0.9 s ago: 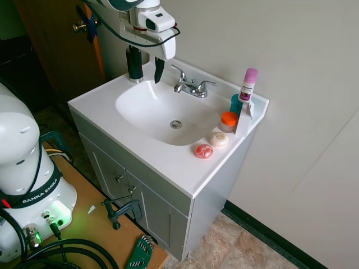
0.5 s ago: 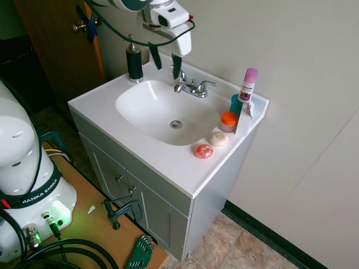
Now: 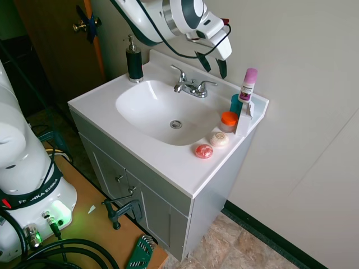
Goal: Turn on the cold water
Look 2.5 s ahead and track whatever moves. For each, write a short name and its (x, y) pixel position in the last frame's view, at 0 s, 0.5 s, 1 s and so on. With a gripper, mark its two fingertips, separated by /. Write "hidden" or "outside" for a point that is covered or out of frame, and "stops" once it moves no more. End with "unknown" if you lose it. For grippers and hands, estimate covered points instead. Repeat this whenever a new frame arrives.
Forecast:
chrome faucet lever handle: (206, 86) (205, 86) (202, 87) (199, 88) stops
robot gripper: (209, 72)/(224, 79) (212, 81)/(226, 88) (203, 94)/(217, 103) (190, 94)/(204, 104) (203, 91)/(217, 100) (202, 90)/(215, 99)

